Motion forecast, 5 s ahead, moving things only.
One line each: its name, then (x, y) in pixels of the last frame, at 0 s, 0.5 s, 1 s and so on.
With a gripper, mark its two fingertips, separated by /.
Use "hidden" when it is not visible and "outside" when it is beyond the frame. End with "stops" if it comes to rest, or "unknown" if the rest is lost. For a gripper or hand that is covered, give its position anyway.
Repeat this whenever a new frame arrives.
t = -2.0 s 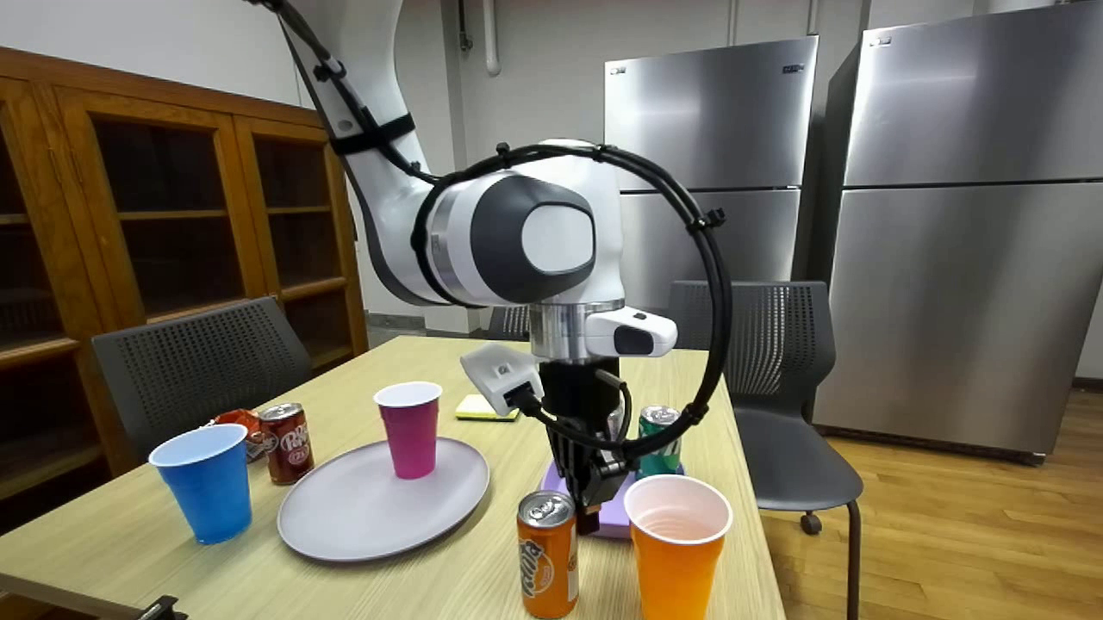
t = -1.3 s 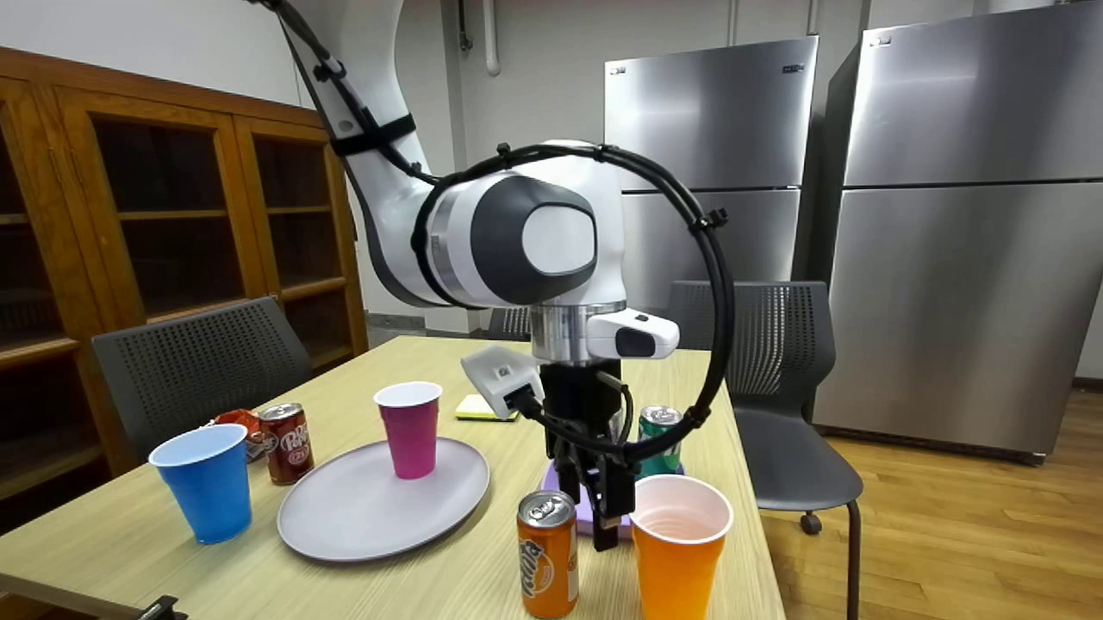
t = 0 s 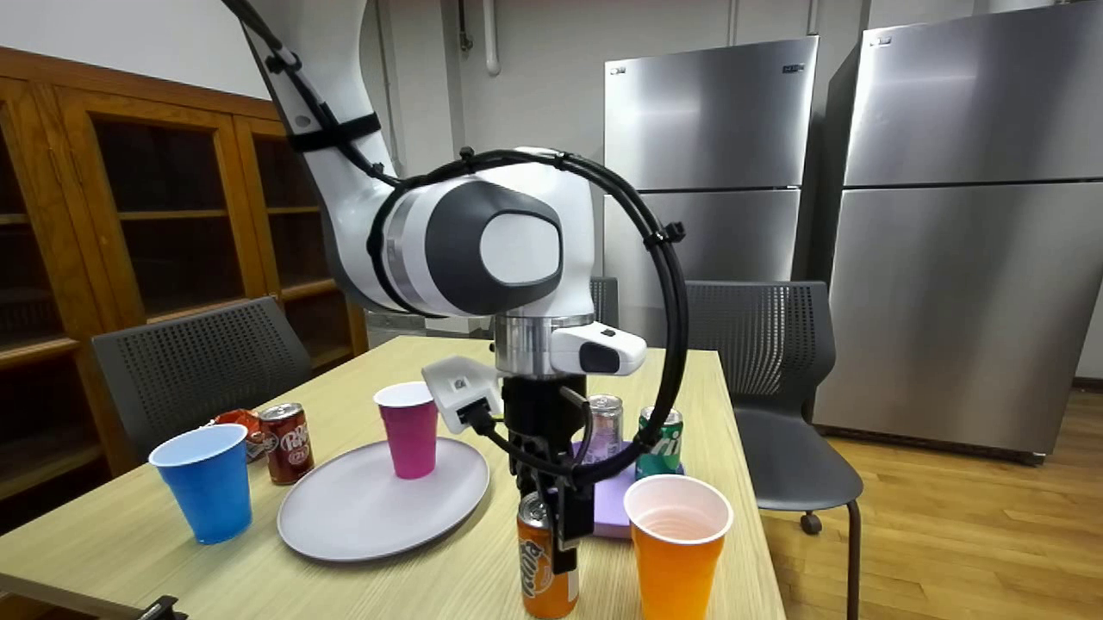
orange Fanta can: (548, 555) (545, 561) (546, 522) (549, 477) (554, 440) (570, 438) (582, 449) (586, 457) stops
gripper: (566, 569)/(531, 526) (554, 569)/(527, 535) (555, 532)/(527, 501) (561, 482)/(532, 456) (567, 444)/(538, 421) (585, 444)/(555, 423) (598, 452)/(567, 434) (602, 459)/(571, 442) (615, 450)/(568, 427) (633, 422)/(581, 400) (652, 409)/(596, 386)

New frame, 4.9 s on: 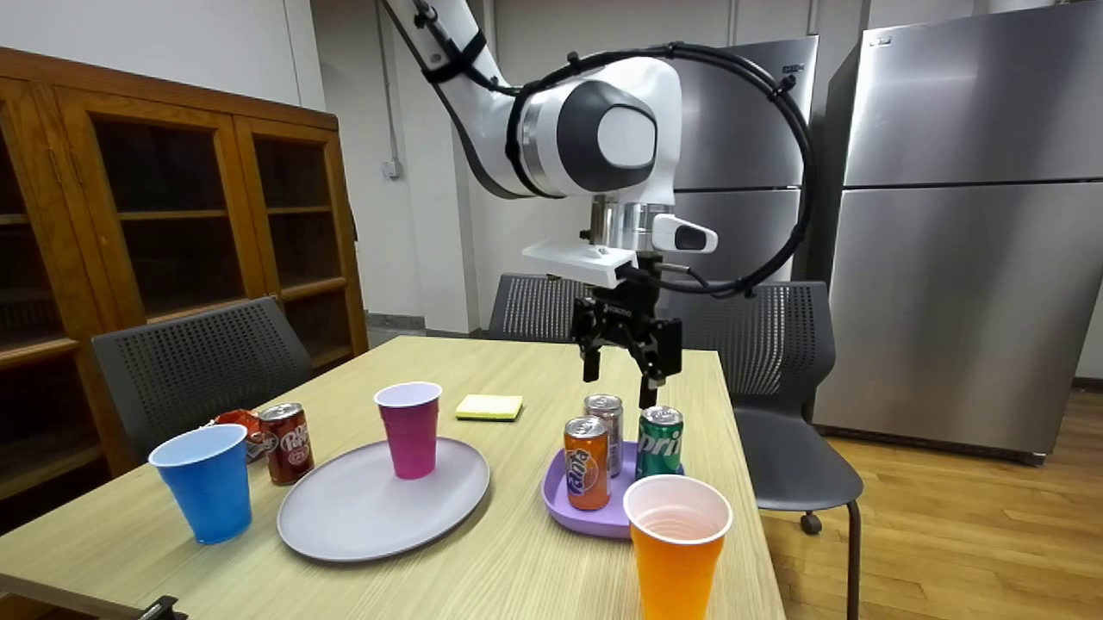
orange plastic cup: (677, 555) (677, 555) (677, 555) (677, 555) (677, 555) (677, 555) (677, 555) (675, 552) (657, 540) (618, 520) (557, 484)
gripper: (648, 407)/(593, 384) (658, 432)/(600, 403) (663, 468)/(601, 432) (662, 487)/(603, 447) (667, 502)/(612, 460) (662, 514)/(622, 480) (651, 505)/(642, 497) (655, 503)/(653, 501) (643, 494)/(640, 491) (598, 473)/(595, 471) (535, 441)/(532, 439)

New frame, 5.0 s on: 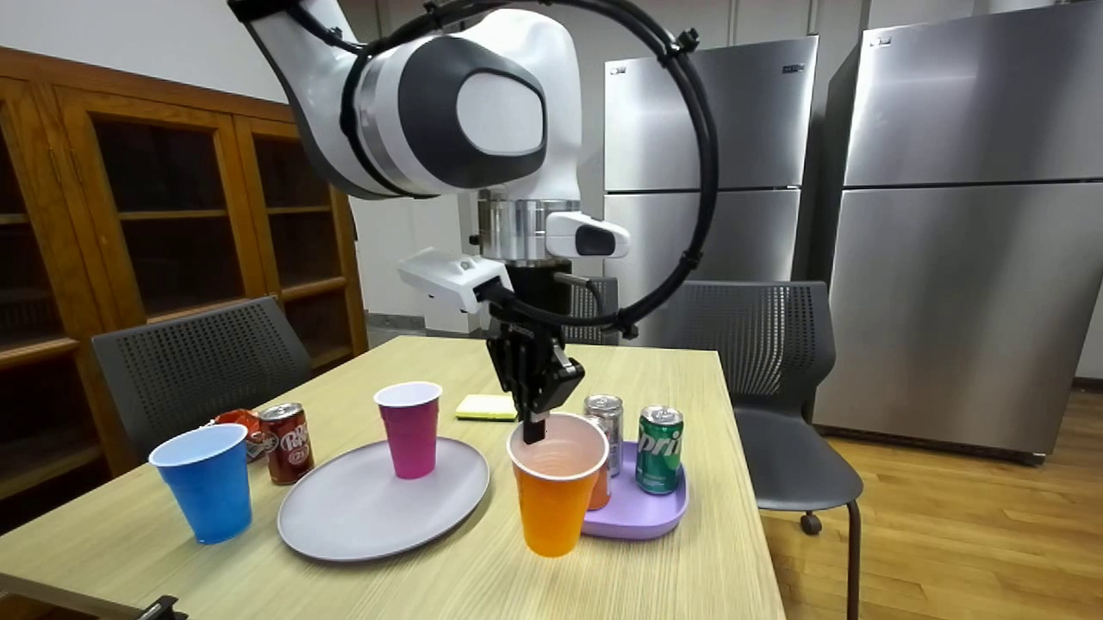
orange plastic cup: (557, 484) (509, 449) (471, 436) (448, 441) (443, 451) (441, 460) (437, 460) (432, 463) (422, 467) stops
gripper: (535, 441)/(532, 439) (486, 412)/(484, 411) (448, 402)/(445, 402) (423, 410)/(419, 410) (415, 423)/(412, 423) (412, 434)/(408, 435) (407, 434)/(404, 435) (406, 436)/(402, 437) (423, 432)/(383, 436) (433, 417)/(364, 422) (420, 395)/(350, 398)

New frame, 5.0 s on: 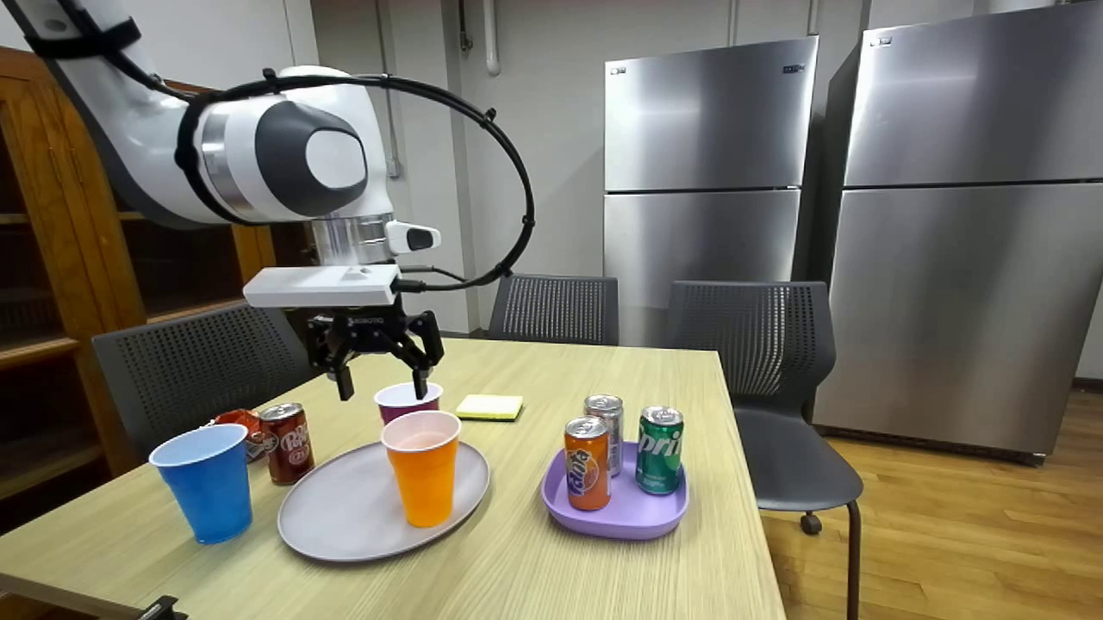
gripper: (420, 395)/(350, 398) (378, 381)/(304, 388) (334, 371)/(256, 380) (323, 372)/(243, 382) (319, 369)/(239, 379) (301, 357)/(222, 368) (295, 363)/(219, 373) (302, 374)/(230, 386) (304, 384)/(234, 396) stops

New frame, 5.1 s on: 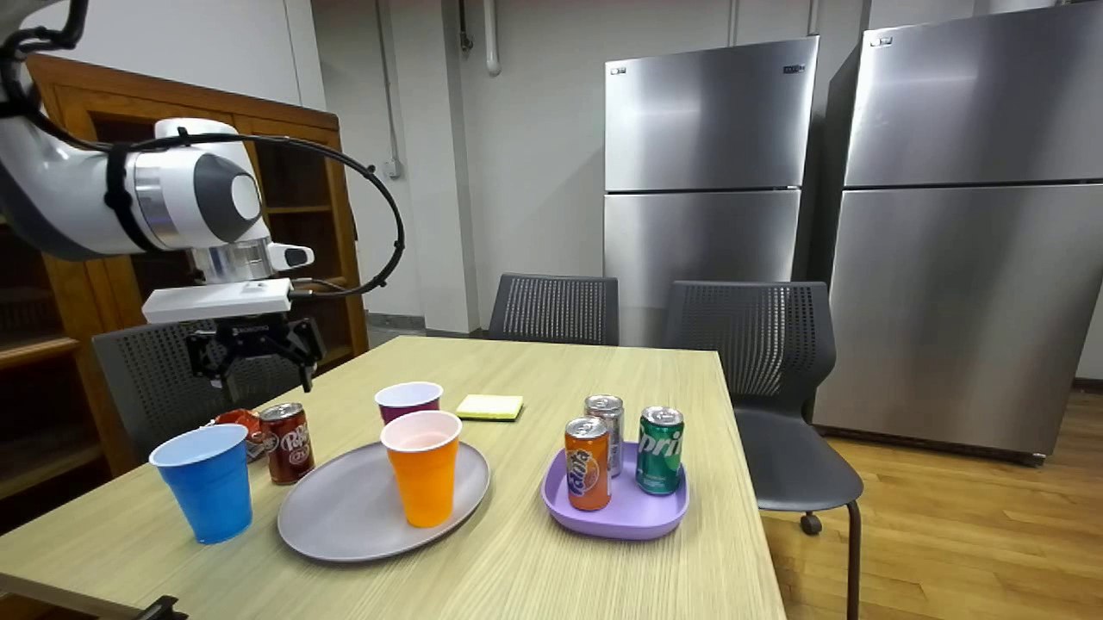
dark red Dr Pepper can: (286, 443) (286, 443) (286, 443) (286, 443) (286, 443) (286, 443) (284, 433) (280, 415) (284, 393) (302, 365) (319, 337)
gripper: (306, 388)/(237, 400) (312, 402)/(244, 415) (314, 413)/(247, 425) (315, 419)/(250, 431) (318, 421)/(253, 433) (310, 430)/(265, 438) (308, 432)/(264, 441) (304, 419)/(259, 427) (306, 383)/(261, 389) (324, 354)/(279, 359) (344, 328)/(300, 330)

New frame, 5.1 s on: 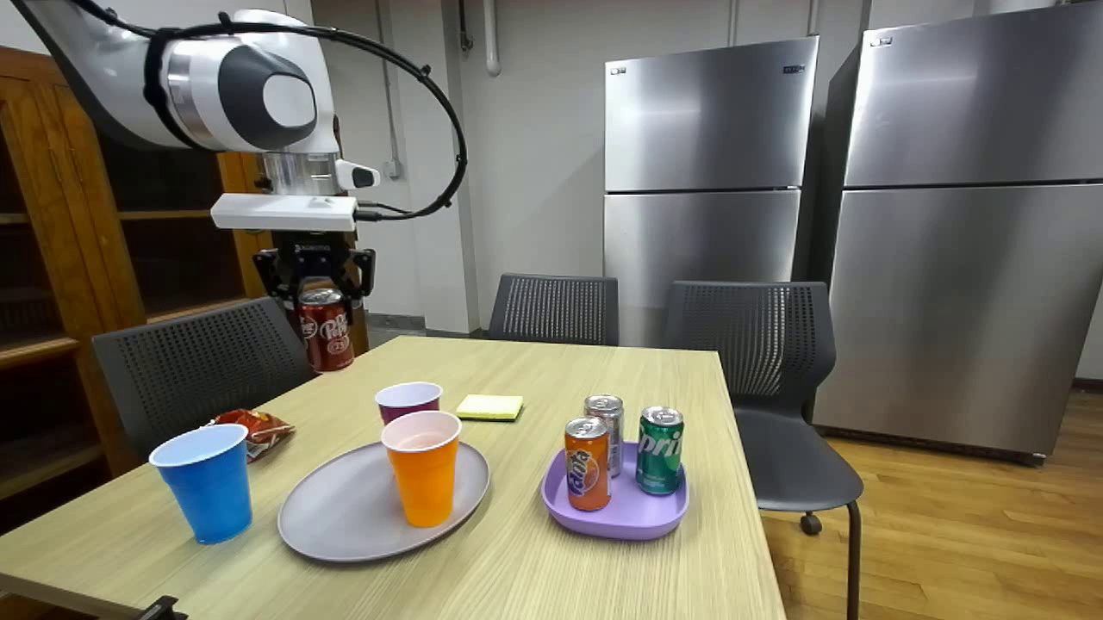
dark red Dr Pepper can: (324, 329) (358, 320) (393, 312) (426, 309) (453, 328) (480, 348) (505, 370) (527, 394) (550, 412) (575, 419) (600, 426)
gripper: (352, 321)/(307, 324) (385, 304)/(340, 304) (419, 295)/(374, 294) (454, 300)/(409, 297) (488, 313)/(442, 308) (513, 336)/(465, 330) (538, 366)/(489, 359) (559, 391)/(509, 382) (583, 409)/(533, 398) (612, 420)/(560, 408) (639, 425)/(588, 413)

